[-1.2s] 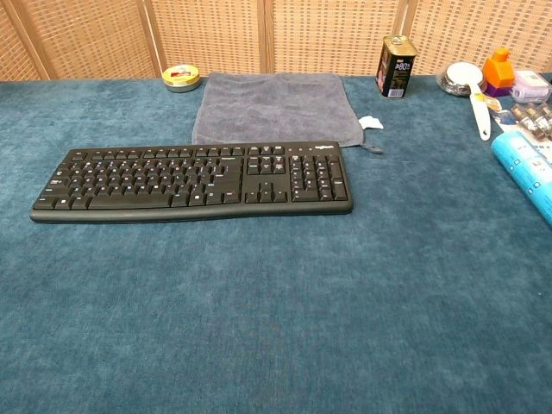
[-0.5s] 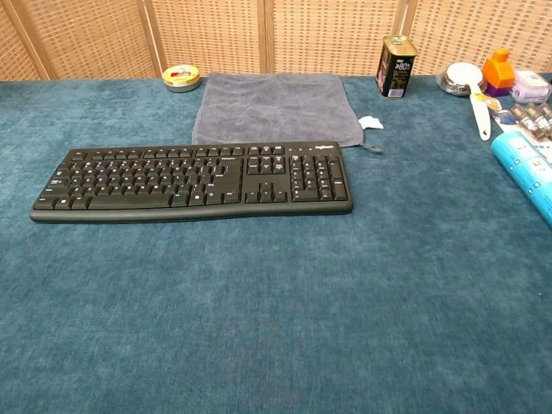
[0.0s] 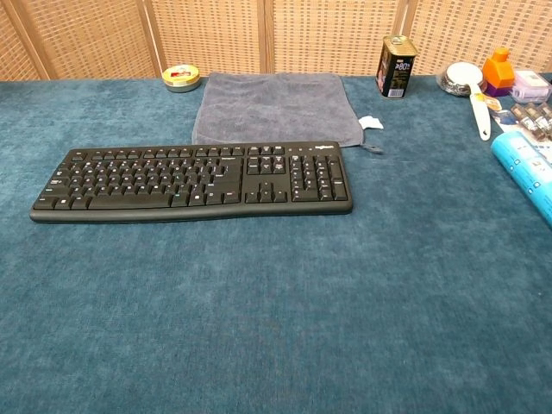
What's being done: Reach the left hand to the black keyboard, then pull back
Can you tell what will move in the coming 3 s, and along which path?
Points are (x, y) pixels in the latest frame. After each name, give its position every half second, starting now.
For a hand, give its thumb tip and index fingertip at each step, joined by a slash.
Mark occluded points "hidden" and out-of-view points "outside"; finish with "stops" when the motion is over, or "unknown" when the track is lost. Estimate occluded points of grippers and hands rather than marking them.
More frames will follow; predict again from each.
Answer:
left robot hand: outside (22, 148)/(32, 151) (72, 166)/(72, 164) (93, 174)/(90, 172) (82, 154)/(82, 157) (59, 126)/(66, 133) outside

